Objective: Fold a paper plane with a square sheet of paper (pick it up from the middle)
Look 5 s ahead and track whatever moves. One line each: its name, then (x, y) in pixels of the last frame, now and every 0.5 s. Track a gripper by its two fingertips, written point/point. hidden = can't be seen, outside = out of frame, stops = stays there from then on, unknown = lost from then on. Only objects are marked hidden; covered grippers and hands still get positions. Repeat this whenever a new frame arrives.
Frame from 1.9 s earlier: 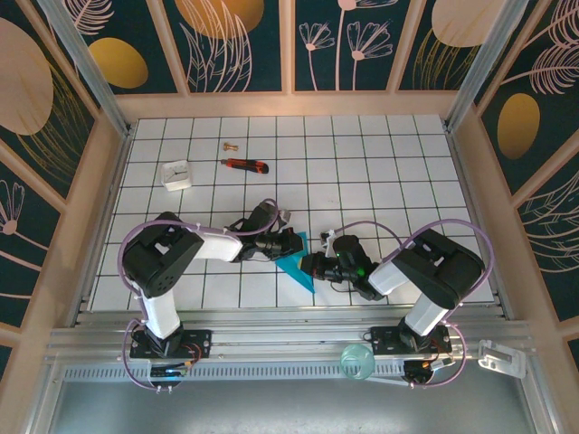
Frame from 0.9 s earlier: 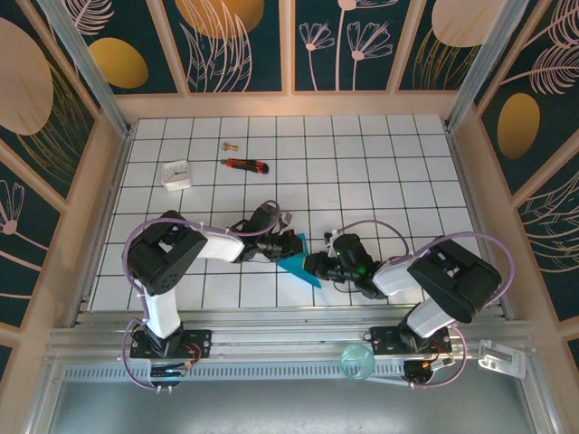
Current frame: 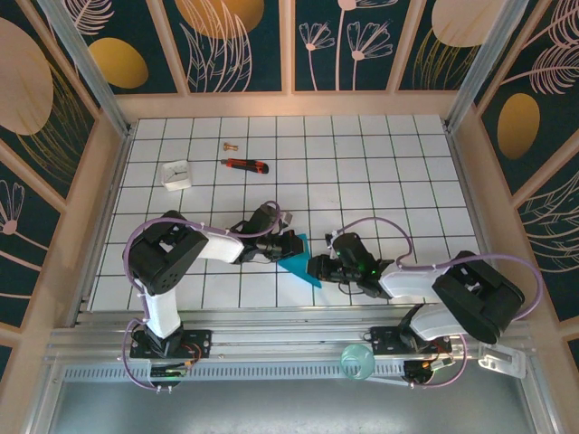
robot's left gripper: (303, 249)/(304, 249) (303, 250)/(304, 249) (303, 250)/(304, 249) (303, 250)/(303, 249) (302, 250)/(303, 249) (302, 250)/(303, 249) (301, 250)/(303, 250) (301, 246)/(307, 244) (301, 235)/(305, 232) (300, 242)/(301, 241) (300, 244)/(302, 243)
robot's right gripper: (308, 267)/(312, 268) (312, 265)/(317, 266) (308, 272)/(311, 272) (300, 271)/(303, 271) (302, 267)/(307, 268) (304, 274)/(305, 274) (306, 280)/(306, 280) (311, 274)/(311, 274) stops

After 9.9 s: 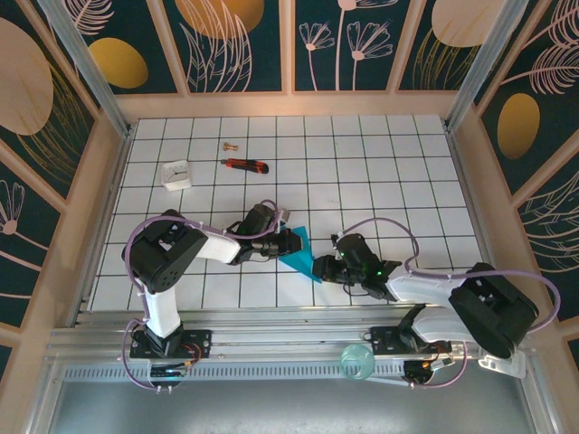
robot's right gripper: (313, 267)/(318, 268) (306, 266)/(309, 267) (305, 263)/(310, 263) (310, 257)/(316, 259) (305, 262)/(312, 264) (301, 262)/(308, 263) (300, 260)/(307, 261) (308, 256)/(314, 257) (304, 270)/(306, 270) (307, 275)/(309, 275) (309, 279)/(310, 279)

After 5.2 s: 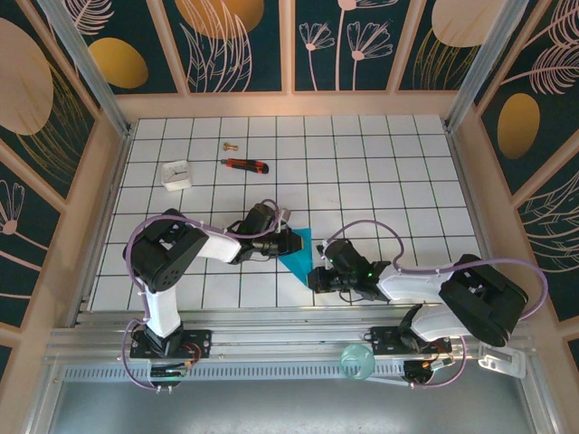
robot's right gripper: (309, 281)/(310, 281) (310, 286)/(310, 286) (315, 290)/(315, 290) (306, 280)/(306, 280) (309, 287)/(309, 287) (310, 294)/(310, 294) (314, 280)/(314, 280) (304, 266)/(304, 266) (306, 282)/(306, 282) (302, 267)/(302, 267) (302, 277)/(302, 277)

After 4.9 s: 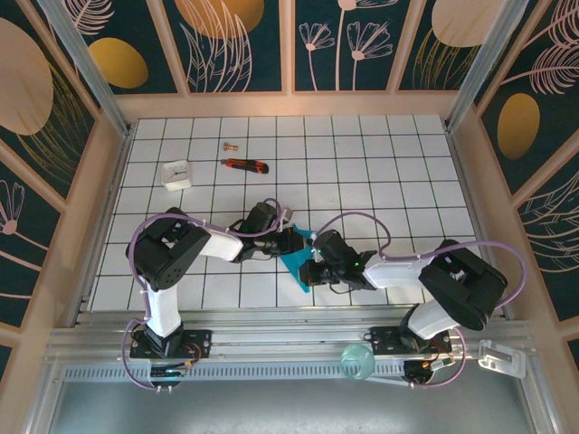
robot's left gripper: (303, 245)/(304, 245) (303, 245)/(305, 244) (302, 234)/(309, 232) (302, 256)/(303, 256) (306, 264)/(306, 264) (302, 248)/(303, 247) (304, 242)/(305, 242) (303, 225)/(303, 225) (287, 209)/(292, 207) (270, 226)/(278, 222) (270, 226)/(278, 221)
robot's right gripper: (301, 275)/(301, 275) (306, 286)/(306, 286) (306, 286)/(306, 286) (306, 286)/(306, 286) (306, 286)/(306, 286) (305, 287)/(305, 287) (304, 287)/(304, 287) (304, 287)/(304, 287) (312, 283)/(312, 283) (310, 258)/(318, 258) (305, 258)/(310, 258)

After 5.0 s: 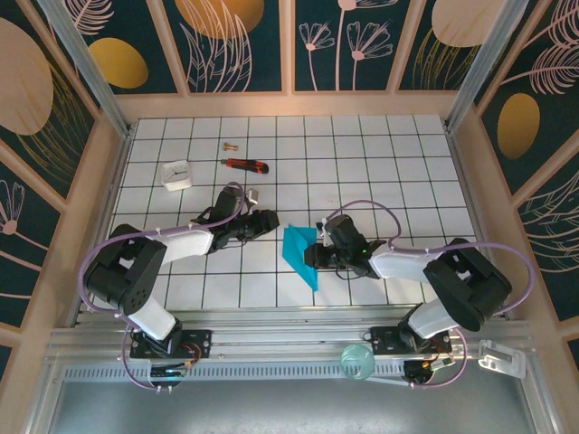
blue folded paper: (302, 252) (336, 215) (330, 225) (324, 235) (319, 243) (319, 243) (309, 246) (305, 246) (308, 245) stops
robot's left gripper: (270, 226)/(278, 221) (264, 219)/(273, 215) (228, 207)/(240, 199) (218, 207)/(231, 200) (284, 231)/(291, 228) (309, 235)/(312, 234) (298, 235)/(303, 233) (291, 239)/(292, 238) (300, 236)/(300, 236) stops
robot's right gripper: (305, 258)/(310, 258) (335, 218)/(335, 218) (342, 231)/(342, 231) (289, 257)/(295, 253) (327, 242)/(332, 242) (321, 254)/(321, 254) (308, 260)/(308, 260) (302, 259)/(302, 259) (304, 247)/(306, 248) (328, 245)/(336, 250) (320, 245)/(325, 248)

